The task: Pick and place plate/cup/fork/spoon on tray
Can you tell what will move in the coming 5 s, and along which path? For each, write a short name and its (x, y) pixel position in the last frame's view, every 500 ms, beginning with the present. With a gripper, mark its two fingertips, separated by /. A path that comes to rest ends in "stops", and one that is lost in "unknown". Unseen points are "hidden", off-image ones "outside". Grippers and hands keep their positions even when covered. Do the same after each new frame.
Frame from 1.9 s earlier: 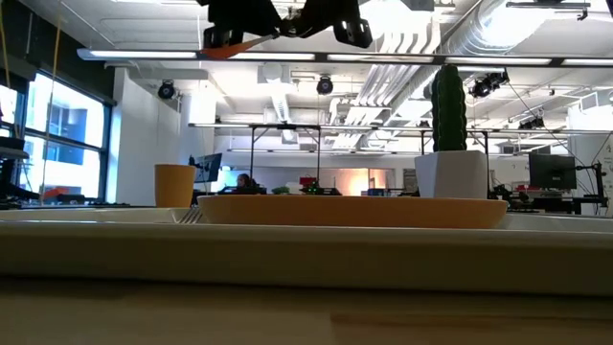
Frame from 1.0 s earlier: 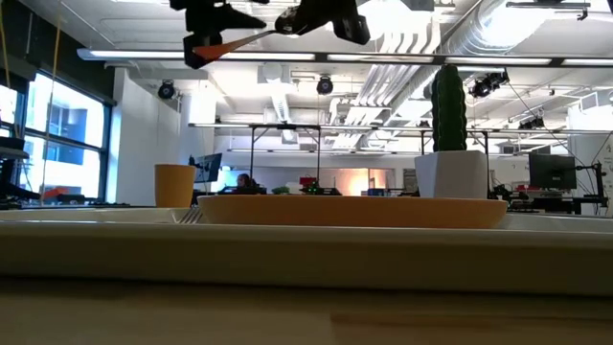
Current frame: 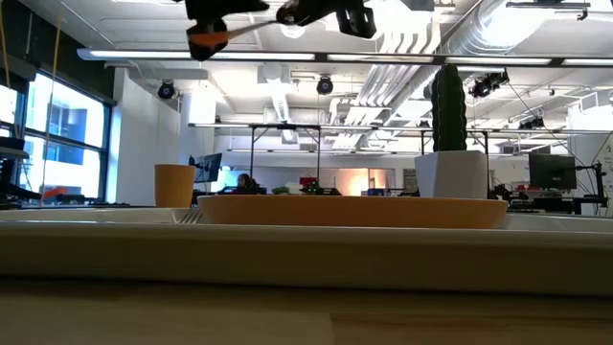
spoon with orange handle: (241, 31) (249, 42) (256, 35) (254, 25) (232, 57) (202, 117) (171, 177) hidden hidden hidden hidden
robot's left gripper: (269, 9)/outside (268, 33)/(269, 21) (267, 21)/(269, 11) (280, 23)/(281, 14) (278, 24)/(278, 21) (210, 138)/(210, 138) (196, 179)/(196, 179) (205, 208)/(205, 208) (203, 203)/(212, 192) (199, 167)/(208, 154) (185, 179)/(191, 171)
robot's right gripper: (299, 19)/(299, 19) (293, 17)/(293, 17) (290, 13)/(290, 13) (288, 12)/(288, 12) (285, 11)/(285, 11) (303, 40)/(316, 53) (299, 32)/(315, 50) (299, 30)/(315, 49) (299, 30)/(315, 49) (300, 31)/(316, 50) (314, 79)/(332, 94)

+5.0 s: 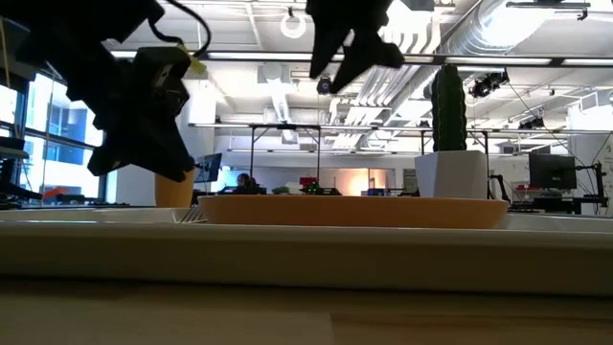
orange plate: (352, 212) (360, 212) (367, 213) (373, 213) (379, 213) (380, 213) (380, 213) (381, 213) (386, 213) stops
robot's left gripper: (185, 179)/(191, 171) (186, 204)/(191, 199) (206, 220)/(212, 215) (219, 212)/(225, 207) (198, 222)/(212, 210) (161, 223)/(175, 212) (185, 232)/(198, 225) (197, 232)/(211, 224) (205, 227)/(220, 217) (193, 232)/(203, 228) (189, 233)/(189, 233)
robot's right gripper: (314, 79)/(332, 94) (379, 208)/(399, 213) (397, 214)/(417, 219) (391, 158)/(411, 167) (416, 144)/(434, 151) (424, 141)/(444, 149) (424, 140)/(443, 148) (425, 140)/(444, 149) (427, 141)/(446, 149) (434, 138)/(453, 147) (444, 128)/(464, 139)

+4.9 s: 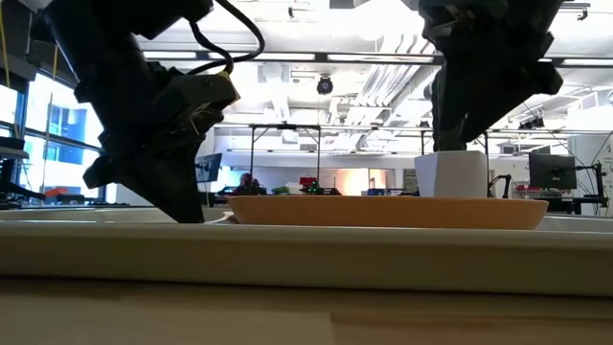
spoon with orange handle: (201, 223) (197, 219) (191, 213) (185, 207) (199, 224) (199, 224) (200, 224) (206, 223) (210, 162) (215, 104) (228, 59)
orange plate: (388, 213) (388, 213) (388, 213) (388, 213) (388, 213) (388, 213) (389, 213) (394, 213) (417, 213) (436, 214) (436, 214)
robot's left gripper: (189, 233)/(190, 232) (206, 229)/(206, 229) (192, 205)/(192, 205) (193, 197)/(194, 197) (191, 201)/(198, 196) (191, 200)/(199, 195) (214, 201)/(220, 198) (207, 237)/(212, 236) (206, 224)/(206, 224) (230, 88)/(230, 88) outside
robot's right gripper: (443, 130)/(462, 141) (434, 118)/(454, 130) (437, 114)/(458, 126) (431, 115)/(452, 127) (428, 118)/(449, 130) (419, 121)/(440, 132) (418, 119)/(440, 132) (423, 121)/(444, 134) (420, 125)/(442, 137) (342, 94)/(359, 111) outside

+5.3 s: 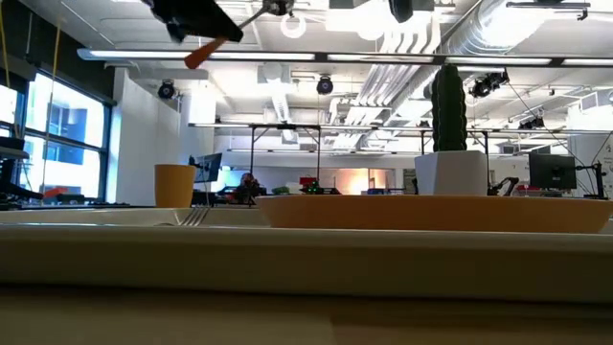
spoon with orange handle: (236, 32) (248, 36) (261, 41) (270, 46) (273, 51) (279, 52) (284, 50) (285, 52) (272, 30) (283, 44) (288, 57)
robot's left gripper: (243, 36)/(243, 36) (246, 59)/(246, 60) (263, 52)/(263, 52) (269, 48)/(269, 48) (270, 53)/(269, 57) (278, 62)/(281, 58) (294, 21)/outside (291, 26)/(288, 0) (302, 61)/(302, 39) (303, 56)/(303, 49) (307, 55)/(307, 53)
robot's right gripper: outside (309, 0)/(322, 27) (308, 41)/(321, 64) (307, 42)/(315, 57) (314, 57)/(315, 57) (345, 97)/(345, 97) (329, 50)/(329, 50) (343, 42)/(343, 42) (332, 25)/(332, 25) (340, 35)/(340, 35) (346, 39)/(346, 39)

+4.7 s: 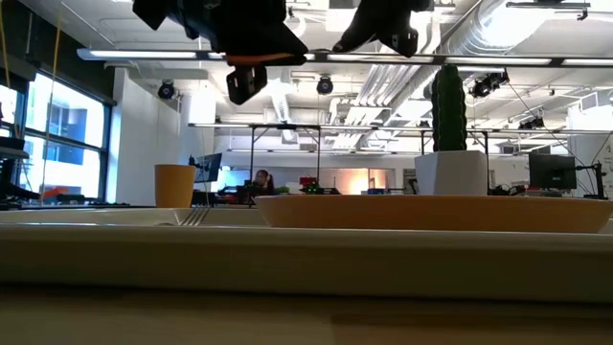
spoon with orange handle: (289, 54) (287, 58) (244, 111) (201, 164) (211, 188) (212, 208) (217, 219) stops
orange plate: (436, 214) (436, 214) (436, 214) (436, 214) (442, 214) (452, 215) stops
orange cup: (174, 186) (174, 186) (174, 186) (174, 186) (174, 186) (174, 186) (174, 186) (174, 186) (174, 186) (174, 186) (203, 159)
robot's left gripper: (305, 60)/(305, 55) (305, 57)/(305, 56) (267, 127)/(267, 127) (210, 167)/(210, 167) (223, 200)/(224, 200) (216, 211)/(219, 208) (216, 169)/(231, 148) (188, 93)/(196, 84) (162, 133)/(172, 132) (149, 161)/(160, 161) (163, 171)/(164, 171)
robot's right gripper: (346, 42)/(346, 42) (346, 40)/(346, 40) (365, 67)/(373, 73) (378, 70)/(390, 77) (380, 73)/(392, 81) (390, 73)/(401, 81) (390, 74)/(400, 81) (382, 76)/(393, 80) (363, 90)/(375, 96) (365, 99)/(377, 105) (384, 114)/(395, 118)

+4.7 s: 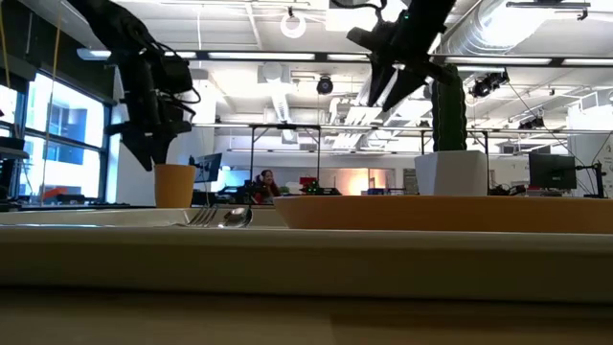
orange cup: (174, 186) (223, 141) (271, 96) (337, 82) (379, 80) (388, 62) (379, 125) (431, 198) (438, 199) (409, 199) (421, 200)
robot's left gripper: (149, 171)/(160, 171) (170, 169)/(170, 169) (242, 97)/(242, 97) (314, 80)/(314, 80) (357, 78)/(357, 78) (368, 35)/(368, 35) (383, 12)/(384, 12) (376, 27)/(376, 27) (351, 39)/(351, 39) (335, 48)/(335, 48) (321, 78)/(321, 78)
robot's right gripper: (370, 106)/(382, 111) (386, 111)/(398, 116) (382, 70)/(393, 75) (397, 13)/(405, 24) (404, 19)/(416, 32) (396, 29)/(409, 37) (400, 55)/(405, 58) (406, 63)/(407, 64) (429, 104)/(430, 104) (440, 131)/(450, 128) (455, 178)/(469, 176)

